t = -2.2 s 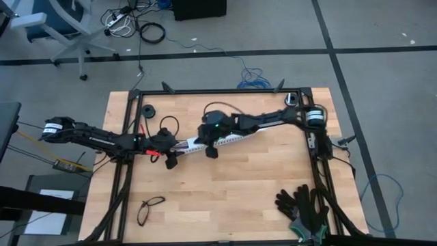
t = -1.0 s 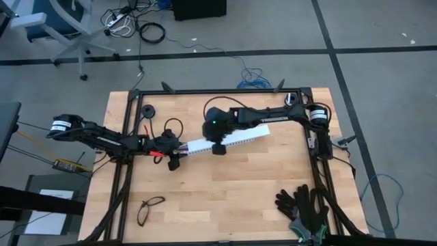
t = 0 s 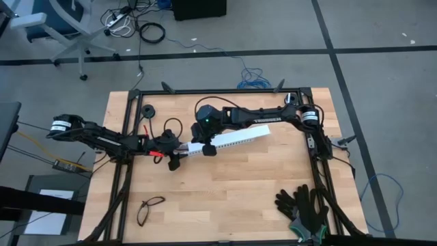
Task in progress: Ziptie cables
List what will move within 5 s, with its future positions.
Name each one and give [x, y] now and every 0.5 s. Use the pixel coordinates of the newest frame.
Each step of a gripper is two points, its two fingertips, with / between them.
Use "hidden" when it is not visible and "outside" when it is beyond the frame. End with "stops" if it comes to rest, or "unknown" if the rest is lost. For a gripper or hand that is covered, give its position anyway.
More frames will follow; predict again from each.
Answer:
robot's right gripper: [192, 143]/[192, 143] [196, 141]/[196, 141] [221, 131]/[221, 131] [223, 138]/[223, 138] [221, 138]/[221, 138] [221, 139]/[221, 139] [220, 139]/[220, 138] [222, 141]/[222, 141] [207, 148]/[207, 148] [197, 144]/[197, 144] [199, 143]/[199, 143]

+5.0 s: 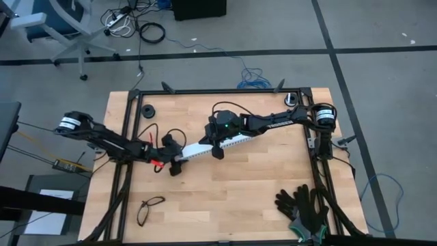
white cable duct cover: [222, 140] [221, 140] [221, 140] [221, 139] [217, 140] [213, 140] stops
robot's left gripper: [185, 149]/[188, 160] [177, 151]/[180, 161] [176, 149]/[180, 159] [176, 149]/[180, 158] [177, 149]/[179, 156] [176, 149]/[179, 155] [176, 148]/[180, 158] [179, 148]/[183, 158] [181, 145]/[185, 156] [172, 144]/[175, 153] [169, 153]/[170, 155]
robot's right gripper: [199, 143]/[199, 143] [199, 143]/[199, 142] [199, 143]/[199, 143] [199, 144]/[199, 144] [205, 143]/[205, 143] [188, 150]/[188, 150] [190, 142]/[190, 142] [194, 145]/[194, 145] [194, 145]/[194, 145] [208, 132]/[208, 132] [244, 121]/[244, 121]

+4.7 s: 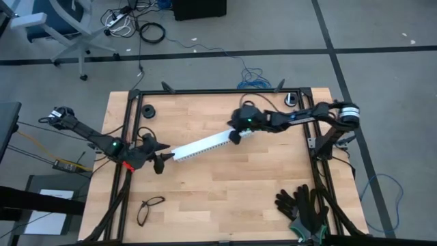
white cable duct cover: [212, 141] [212, 141] [216, 139] stops
slotted cable duct base: [213, 143] [213, 143] [216, 141] stops
red and black wire bundle: [209, 143] [209, 143] [212, 141] [214, 141] hidden hidden hidden hidden [218, 139] hidden hidden
robot's left gripper: [170, 146]/[174, 153] [166, 155]/[167, 156] [165, 162]/[165, 162] [168, 155]/[168, 155] [177, 151]/[177, 151] stops
robot's right gripper: [225, 125]/[225, 125] [249, 121]/[249, 121] [253, 119]/[253, 119] [267, 123]/[267, 123] [254, 127]/[254, 127] [258, 125]/[258, 125] [264, 133]/[264, 133] [256, 134]/[256, 134] [268, 131]/[268, 131] [256, 131]/[256, 131] [257, 132]/[257, 132]

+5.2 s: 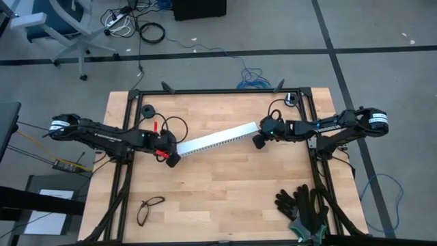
robot's left gripper: [172, 151]/[172, 151] [167, 134]/[167, 134] [173, 138]/[173, 138] stops
robot's right gripper: [258, 132]/[258, 132] [266, 124]/[266, 124] [261, 140]/[261, 139] [264, 139]/[264, 139] [266, 138]/[266, 138] [265, 134]/[265, 134] [261, 135]/[261, 135] [268, 139]/[268, 139] [271, 140]/[271, 140] [273, 138]/[273, 138] [273, 136]/[273, 136]

